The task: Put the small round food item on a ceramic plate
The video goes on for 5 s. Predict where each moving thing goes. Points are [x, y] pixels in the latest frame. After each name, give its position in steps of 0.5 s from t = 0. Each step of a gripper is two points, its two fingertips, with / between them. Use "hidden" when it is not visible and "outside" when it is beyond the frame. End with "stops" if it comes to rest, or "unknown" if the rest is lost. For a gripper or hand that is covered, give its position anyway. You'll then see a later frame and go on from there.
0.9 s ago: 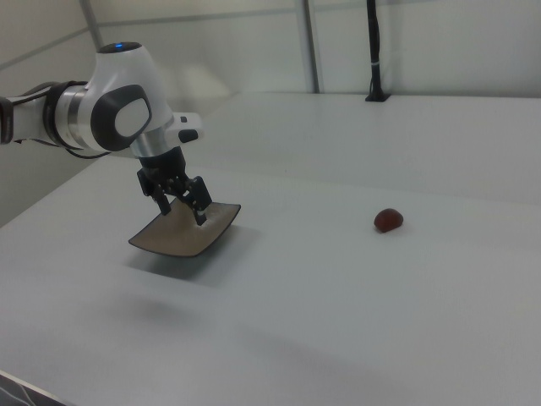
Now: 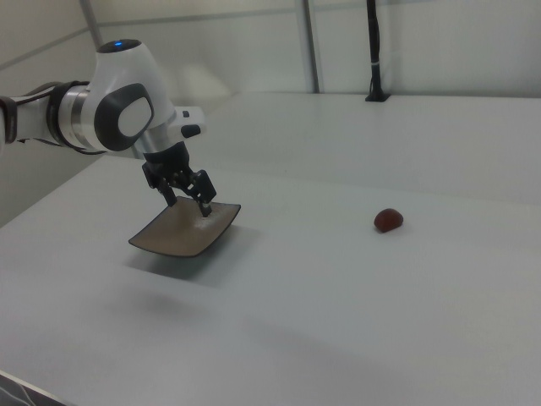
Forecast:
small reddish-brown round food item: [388, 220] [388, 220] [388, 220] [388, 220] [388, 220] [388, 220] [388, 220] [387, 218] [386, 214] [378, 210] [319, 203]
gripper: [208, 214]/[176, 205] [229, 197]/[200, 186] [288, 185]/[261, 170] [327, 187]/[300, 170] [357, 194]/[331, 176] [377, 205]/[351, 188] [390, 210]/[364, 194] [397, 230]/[370, 215] [391, 224]/[382, 219] [384, 212]/[381, 210] [345, 196]/[341, 194]

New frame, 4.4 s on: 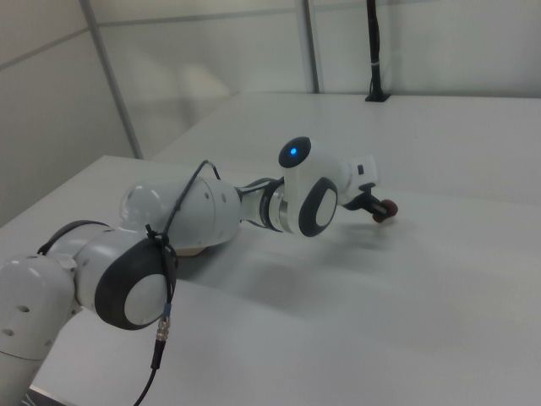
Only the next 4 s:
small reddish-brown round food item: [385, 211] [325, 204] [265, 197] [206, 190] [197, 214] [190, 234] [196, 229] stops
gripper: [386, 215]/[382, 213] [351, 197]/[347, 195] [288, 192]/[285, 190] [209, 194]/[205, 192] [198, 214]/[183, 206] [203, 213]/[177, 201] [194, 214]/[166, 203] [179, 207]/[144, 201] [189, 208]/[155, 200]

